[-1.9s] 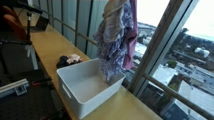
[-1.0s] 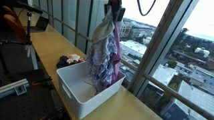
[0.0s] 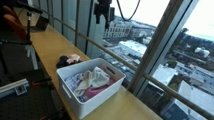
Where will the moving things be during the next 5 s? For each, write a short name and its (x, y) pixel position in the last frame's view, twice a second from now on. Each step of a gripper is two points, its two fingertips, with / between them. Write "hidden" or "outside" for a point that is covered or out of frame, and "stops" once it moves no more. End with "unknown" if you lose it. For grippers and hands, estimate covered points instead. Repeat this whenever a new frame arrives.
dark blue garment: (67, 63) (67, 63) (67, 63) (67, 63) (67, 63) (67, 63) (68, 63) (68, 62) (75, 58) (87, 49) (100, 39)
brown plush toy: (75, 63) (75, 63) (75, 63) (75, 63) (75, 63) (75, 64) (75, 64) (75, 62) (83, 45) hidden hidden
pale pink printed shirt: (74, 60) (74, 60) (74, 60) (74, 60) (74, 60) (74, 61) (74, 62) (75, 61) (75, 60) (77, 61) (80, 63)
gripper: (106, 29)/(98, 24) (87, 35)/(80, 31) (77, 47)/(70, 44) (76, 62)/(68, 59) (80, 69)/(71, 67) (81, 73)/(73, 71) (78, 75)/(74, 74) (76, 67)/(75, 66) (85, 48)/(83, 48) (100, 25)/(98, 25) outside

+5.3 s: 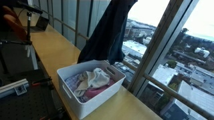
dark blue garment: (107, 33) (114, 40) (119, 47) (111, 48) (103, 49) (97, 55) (92, 70) (90, 81) stops
brown plush toy: hidden hidden hidden hidden (107, 1) (100, 9) (97, 46) (97, 79) (99, 82) (101, 85) (101, 85)
gripper: outside outside outside outside outside (103, 10)/(101, 10) (105, 29)/(100, 29) (110, 29)/(99, 29) (91, 29)/(82, 29) (83, 44)/(75, 42) (79, 60)/(72, 58)

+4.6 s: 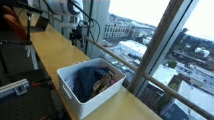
pale pink printed shirt: (80, 64) (80, 64) (80, 64) (76, 63) (85, 51) (94, 40) (103, 30) (108, 32) (105, 49) (101, 66) (98, 73)
gripper: (82, 47)/(74, 45) (79, 63)/(71, 61) (79, 69)/(72, 68) (70, 64)/(68, 64) (74, 47)/(73, 47) (90, 28)/(89, 28) outside outside (112, 24)/(110, 24) (100, 50)/(97, 50) (102, 51)/(95, 48)

